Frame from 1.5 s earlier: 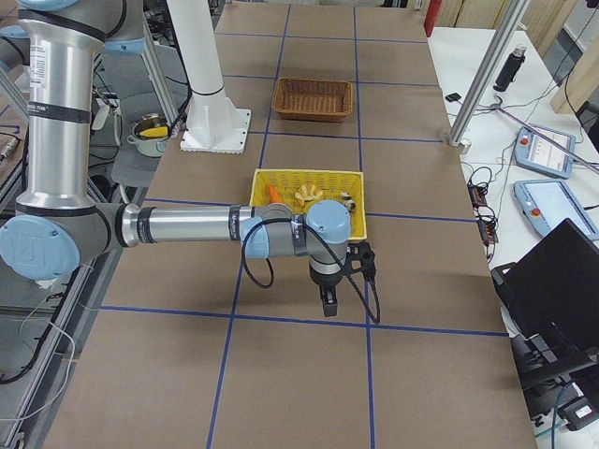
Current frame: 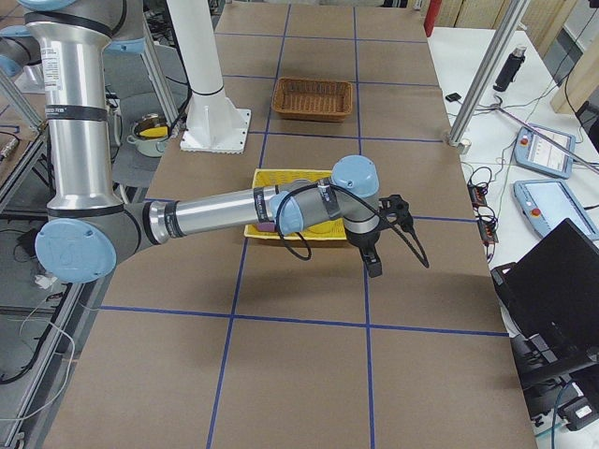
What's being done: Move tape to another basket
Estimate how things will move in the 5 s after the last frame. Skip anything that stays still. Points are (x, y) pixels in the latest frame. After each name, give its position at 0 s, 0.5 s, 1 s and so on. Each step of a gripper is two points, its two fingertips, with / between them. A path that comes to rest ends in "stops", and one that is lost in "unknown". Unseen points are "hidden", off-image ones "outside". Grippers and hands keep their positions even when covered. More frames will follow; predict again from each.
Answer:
yellow tape roll: (319, 217) (319, 217) (319, 217) (319, 217) (319, 217) (319, 217) (335, 198) (352, 178) (360, 147) (359, 111) (355, 89)
robot's left gripper: outside outside outside outside outside outside outside outside outside/(367, 5) (376, 25)/(372, 25) (362, 44)/(358, 38)
robot's right gripper: (360, 244)/(372, 274) (363, 201)/(377, 227) (352, 187)/(366, 207) (337, 201)/(351, 219) (323, 215)/(337, 231) (322, 221)/(328, 228) (331, 212)/(335, 216) (359, 189)/(362, 194) (368, 145)/(370, 149) (360, 116)/(361, 120) (357, 92)/(358, 97)

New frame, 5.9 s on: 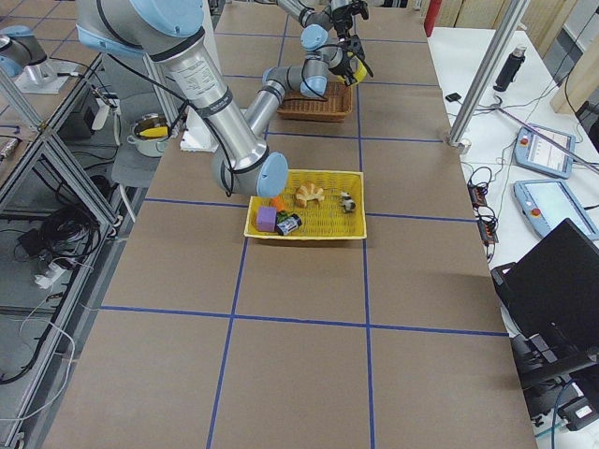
yellow tape roll: (351, 71) (350, 70) (349, 69) (347, 69) (347, 70) (341, 76) (333, 84) (326, 91) stops
robot's left gripper: (350, 61)/(344, 52) (349, 61)/(343, 52) (348, 63)/(342, 55) (346, 64)/(343, 59) (346, 66)/(343, 61) (341, 69)/(339, 64) (328, 84)/(328, 80) (325, 87)/(323, 84) (325, 84)/(321, 79) (348, 58)/(345, 53) (372, 20)/(369, 19)
robot's right gripper: (353, 77)/(355, 82) (351, 77)/(353, 81) (350, 74)/(352, 79) (346, 70)/(350, 80) (346, 66)/(353, 87) (372, 103)/(379, 122) (385, 154)/(397, 173) (384, 177)/(398, 198) (383, 185)/(397, 206) (380, 205)/(394, 229) (363, 247)/(376, 274)

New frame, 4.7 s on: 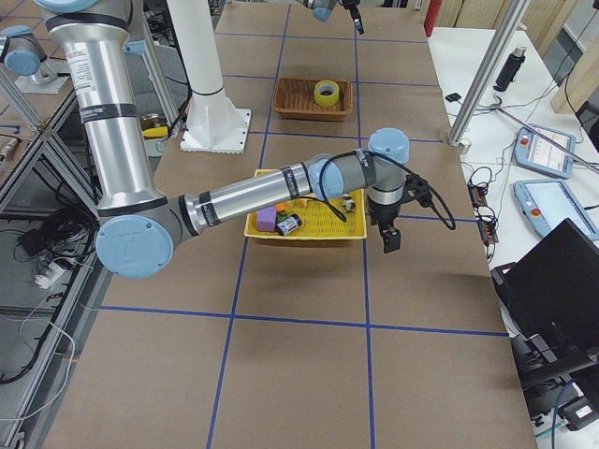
robot's left gripper: (361, 37)/(359, 33) (377, 9)/(373, 13) outside outside outside outside outside outside stops
robot's right gripper: (375, 224)/(388, 250) (355, 262)/(366, 290) (349, 270)/(358, 300) (347, 274)/(356, 305) (346, 278)/(355, 308) (345, 280)/(353, 311) (345, 282)/(352, 313) stops

